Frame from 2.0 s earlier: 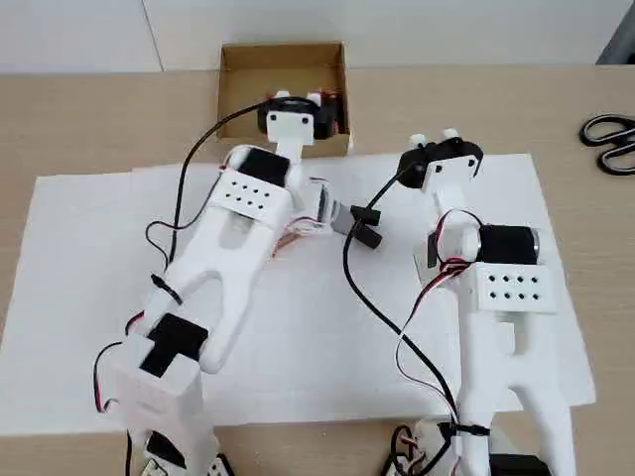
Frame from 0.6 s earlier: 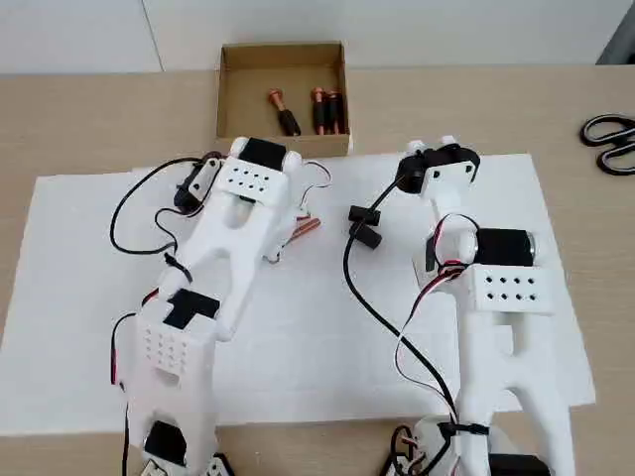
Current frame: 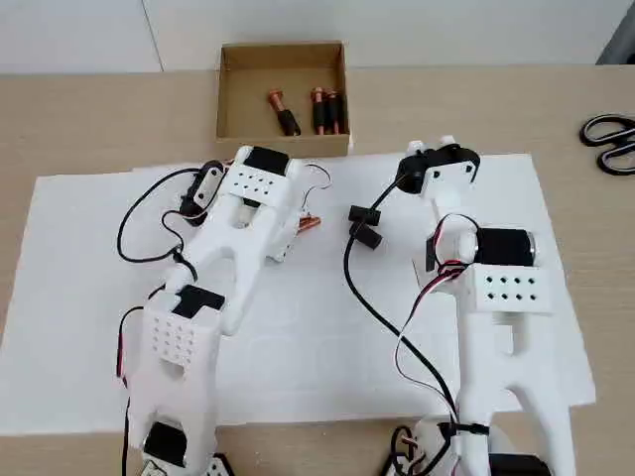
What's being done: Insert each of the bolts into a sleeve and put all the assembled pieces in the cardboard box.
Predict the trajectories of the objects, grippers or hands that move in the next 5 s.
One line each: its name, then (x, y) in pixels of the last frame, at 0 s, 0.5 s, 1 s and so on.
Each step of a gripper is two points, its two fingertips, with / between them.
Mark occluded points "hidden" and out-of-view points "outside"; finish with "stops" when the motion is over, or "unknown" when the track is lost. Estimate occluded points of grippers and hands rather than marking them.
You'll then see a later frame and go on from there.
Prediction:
copper bolt: (280, 221) (280, 221) (285, 229) (285, 237) (280, 245) (276, 252) (272, 251) (267, 246) (266, 244) (270, 245) (273, 246)
copper bolt: (292, 235) (291, 234) (296, 239) (298, 246) (299, 256) (300, 265) (288, 282) (274, 302) (266, 313) stops
left gripper: (259, 242)/(280, 253) (251, 238)/(266, 258) (262, 242)/(275, 263) (264, 244)/(277, 264) (260, 244)/(274, 264) (255, 244)/(271, 263) (253, 243)/(270, 260) (253, 242)/(270, 256) (253, 245)/(272, 257) (255, 252)/(278, 266) (256, 252)/(279, 264)

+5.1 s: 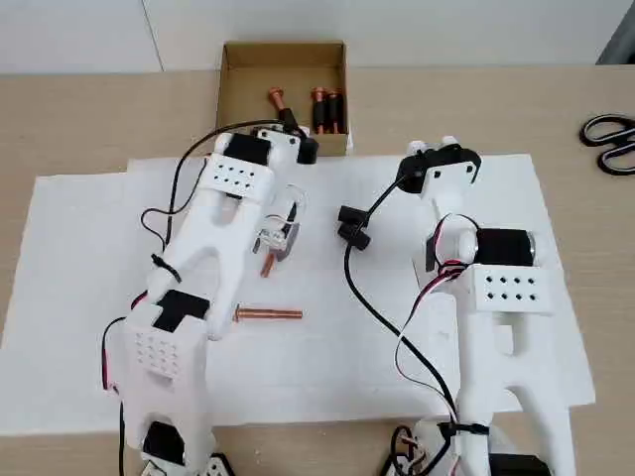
copper bolt: (274, 246) (275, 246) (275, 246) (275, 246) (275, 246) (275, 246) (276, 246) (274, 244) (254, 208) (206, 205) (153, 212)
left gripper: (255, 249)/(279, 260) (261, 243)/(294, 255) (265, 238)/(299, 250) (265, 235)/(294, 246) (265, 238)/(287, 248) (269, 241)/(296, 253) (272, 239)/(296, 248) (271, 235)/(286, 241) (249, 198)/(263, 202) (200, 196)/(214, 196) (144, 203)/(159, 200)
right gripper: (430, 266)/(446, 264) (430, 266)/(446, 264) (430, 266)/(446, 264) (430, 266)/(446, 264) (430, 266)/(446, 264) (430, 266)/(446, 264) (430, 266)/(446, 264) (430, 266)/(446, 264) (419, 248)/(437, 245) (390, 241)/(408, 233) (357, 237)/(375, 225)

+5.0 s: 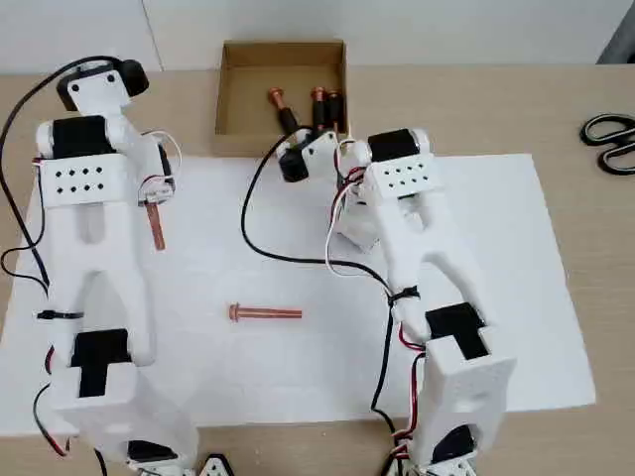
black sleeve: hidden (360, 240) hidden hidden hidden hidden hidden (368, 261) stops
right gripper: (357, 237)/(375, 225) (342, 239)/(374, 221) (340, 241)/(375, 223) (341, 244)/(376, 227) (341, 247)/(377, 231) (345, 252)/(379, 236) (350, 258)/(383, 240) (353, 263)/(385, 244) (352, 263)/(384, 244) stops

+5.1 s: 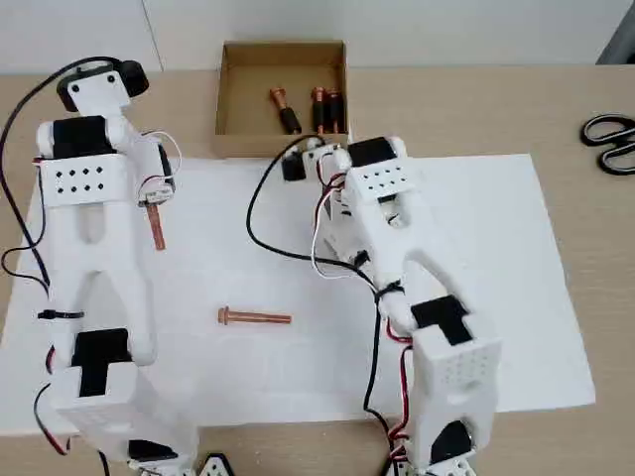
copper bolt: (153, 212) (153, 212) (153, 212) (154, 214) (158, 219) (161, 224) (162, 224) (166, 224) (178, 224) (195, 225) (200, 225)
black sleeve: (364, 258) (366, 265) (362, 276) (361, 274) (358, 270) (357, 270) (358, 269) (361, 262) (362, 246) hidden hidden
left gripper: (144, 203)/(159, 200) (144, 203)/(159, 200) (144, 203)/(159, 200) (145, 205)/(160, 202) (149, 211)/(164, 208) (152, 216)/(167, 213) (153, 216)/(168, 213) (158, 216)/(173, 213) (170, 215)/(185, 214) (188, 215)/(202, 215) (192, 215)/(207, 215)
right gripper: (350, 261)/(379, 245) (349, 273)/(383, 259) (351, 287)/(382, 274) (349, 281)/(377, 269) (345, 271)/(371, 262) (344, 268)/(368, 259) (346, 266)/(369, 258) (349, 258)/(372, 252) (350, 243)/(373, 237) (364, 241)/(385, 233) (359, 248)/(383, 244)

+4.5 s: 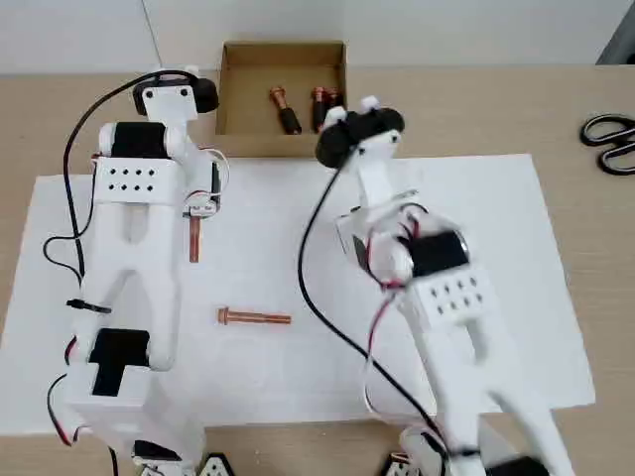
copper bolt: (195, 225) (200, 225) (245, 216) (309, 201) hidden hidden (339, 209) (347, 206) (358, 210) (362, 217) (362, 222)
black sleeve: hidden hidden (366, 262) (358, 272) (358, 272) (358, 272) (358, 272) (359, 272) hidden hidden hidden
left gripper: (188, 215)/(202, 215) (192, 215)/(207, 215) (238, 206)/(253, 207) (308, 187)/(324, 188) (321, 183)/(338, 184) (325, 194)/(343, 196) (330, 203)/(348, 205) (339, 199)/(356, 201) (350, 202)/(368, 205) (355, 209)/(372, 213) (355, 214)/(372, 218)
right gripper: (364, 241)/(385, 233) (359, 248)/(383, 244) (351, 258)/(377, 257) (343, 268)/(369, 269) stops

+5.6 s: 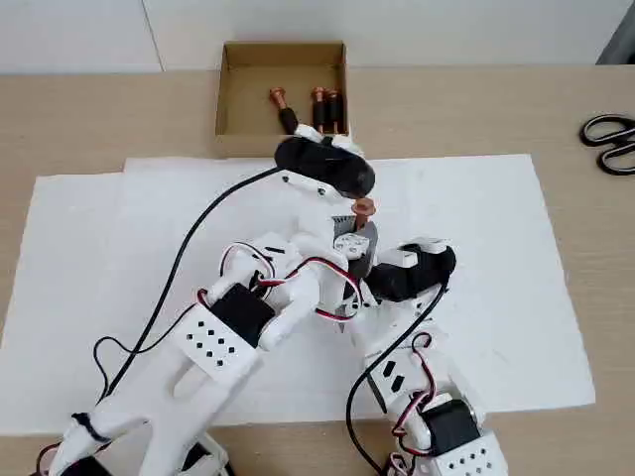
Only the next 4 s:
copper bolt: (361, 229) (359, 251) (358, 273) (367, 224) (379, 156) (391, 89) hidden hidden hidden
left gripper: (353, 219)/(370, 224) (351, 238)/(370, 244) (349, 257)/(369, 265) (320, 246)/(345, 253) (284, 227)/(314, 234) (248, 209)/(283, 214) (241, 206)/(276, 212) stops
right gripper: (344, 268)/(370, 269) (345, 268)/(371, 269) (345, 269)/(371, 270) (354, 216)/(380, 217) (364, 149)/(392, 151) (375, 83)/(404, 86) (357, 83)/(383, 84) (332, 99)/(354, 98) (315, 108)/(336, 106)

